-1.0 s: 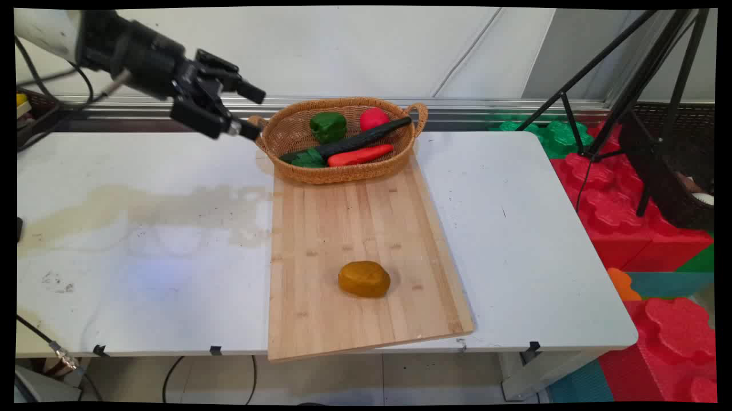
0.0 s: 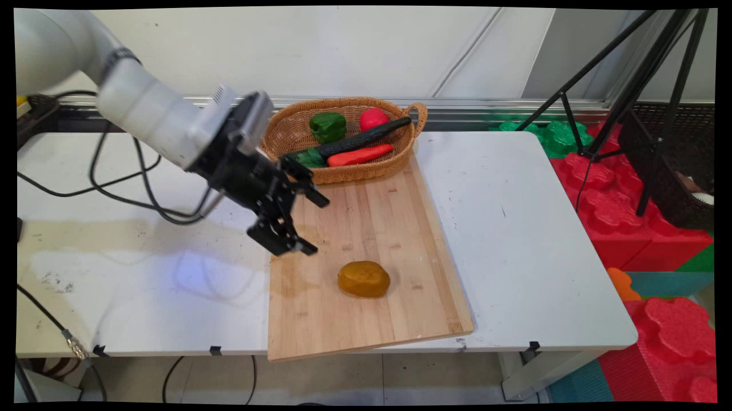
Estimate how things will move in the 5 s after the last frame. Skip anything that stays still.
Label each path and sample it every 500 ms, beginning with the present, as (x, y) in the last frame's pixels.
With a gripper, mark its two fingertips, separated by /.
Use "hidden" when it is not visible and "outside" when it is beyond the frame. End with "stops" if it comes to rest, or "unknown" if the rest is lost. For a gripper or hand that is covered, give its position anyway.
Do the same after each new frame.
brown potato: (364, 279) (364, 279) (364, 279) (364, 279) (366, 280) (359, 258) (350, 229) (332, 184) (309, 129) (300, 114) (293, 115)
black robot gripper: (316, 251)/(327, 204) (340, 278)/(351, 232) (352, 292)/(364, 247) (359, 297)/(369, 256) (365, 297)/(370, 263) (360, 276)/(362, 244) (351, 249)/(351, 216) (334, 205)/(331, 172) (312, 150)/(305, 119) (305, 132)/(297, 107) (298, 129)/(290, 108)

